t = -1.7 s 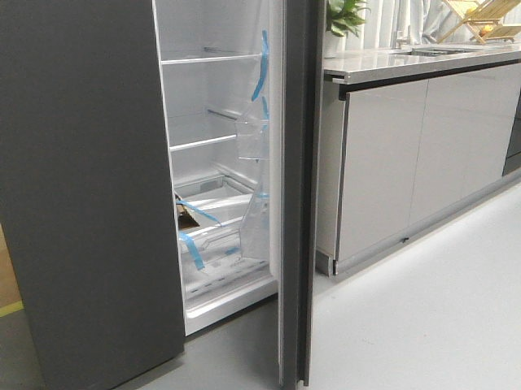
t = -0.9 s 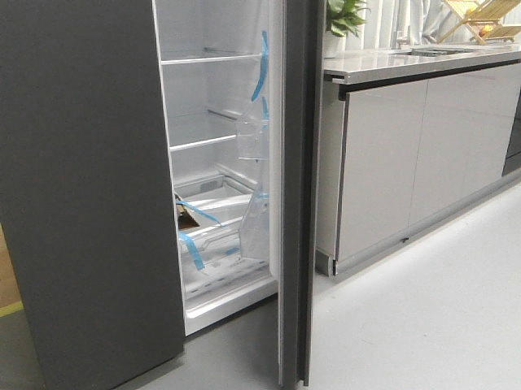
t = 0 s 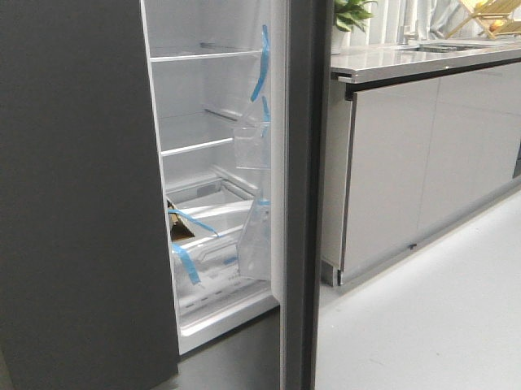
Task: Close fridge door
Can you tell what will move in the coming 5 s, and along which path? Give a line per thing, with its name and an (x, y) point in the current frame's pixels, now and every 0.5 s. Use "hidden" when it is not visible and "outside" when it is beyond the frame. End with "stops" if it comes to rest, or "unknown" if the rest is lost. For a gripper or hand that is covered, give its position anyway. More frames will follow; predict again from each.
dark gray fridge door: (293, 187) (294, 190) (295, 193) (308, 195) (324, 195) (350, 197) (365, 199) (371, 200) stops

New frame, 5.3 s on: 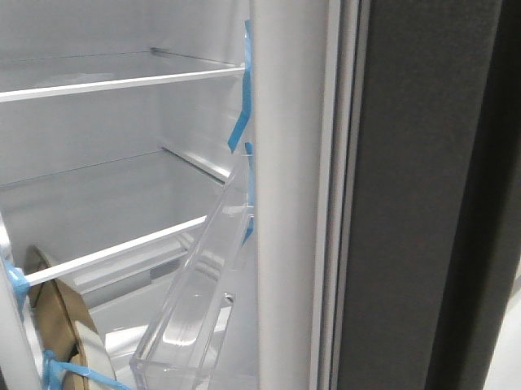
dark gray fridge door: (371, 200) (371, 200) (371, 200) (328, 198) (257, 194) (186, 191) (182, 192) stops

